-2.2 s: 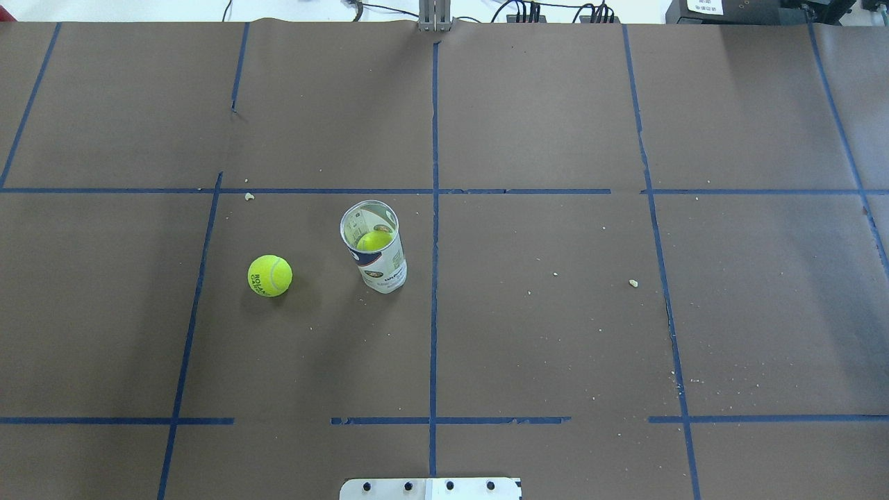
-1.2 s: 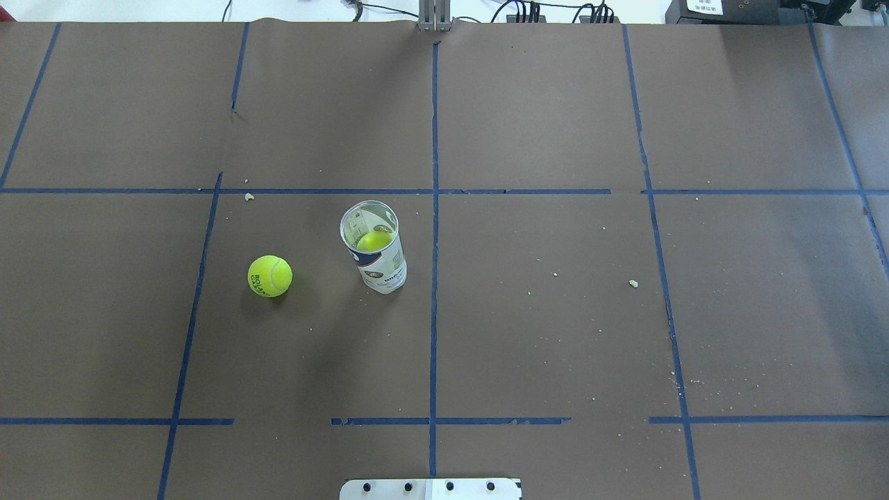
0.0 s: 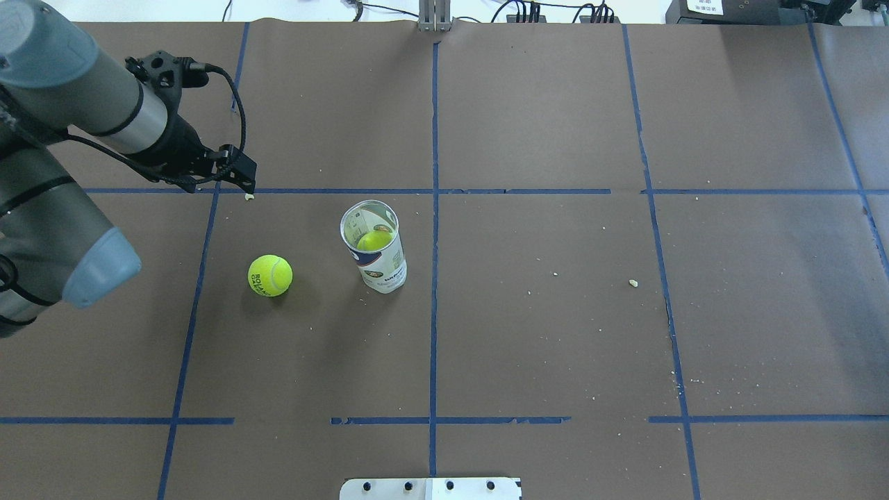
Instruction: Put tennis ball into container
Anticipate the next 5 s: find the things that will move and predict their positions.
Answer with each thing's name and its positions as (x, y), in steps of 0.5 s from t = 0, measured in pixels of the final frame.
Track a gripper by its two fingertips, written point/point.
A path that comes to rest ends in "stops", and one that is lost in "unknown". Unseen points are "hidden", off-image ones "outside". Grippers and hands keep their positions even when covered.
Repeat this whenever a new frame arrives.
yellow tennis ball: (269, 276) (269, 276) (269, 276) (269, 276) (269, 276) (257, 259) (238, 232) (219, 164) (277, 177) (336, 193) (362, 209)
robot's left gripper: (197, 186)/(250, 188) (225, 234)/(278, 232) (233, 254)/(285, 252) (238, 271)/(290, 268) (243, 278)/(294, 275) (257, 275)/(293, 273) (213, 230)/(258, 228) (199, 164)/(252, 161) (256, 160)/(308, 157) (316, 200)/(364, 197) (340, 214)/(387, 212)

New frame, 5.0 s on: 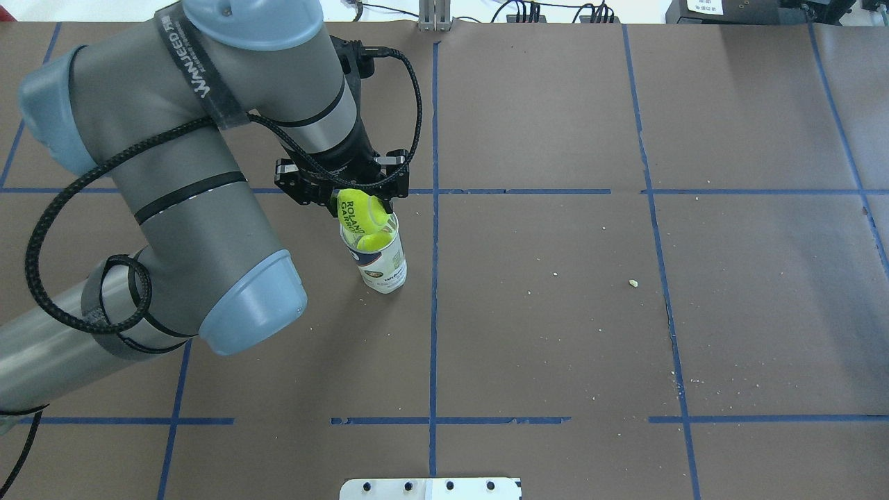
yellow tennis ball: (363, 210) (370, 232) stops
robot's left gripper: (341, 214)/(387, 212) (333, 220)/(397, 217) (322, 221)/(391, 218) (241, 164)/(307, 174) (78, 128)/(129, 151) outside outside outside outside outside outside

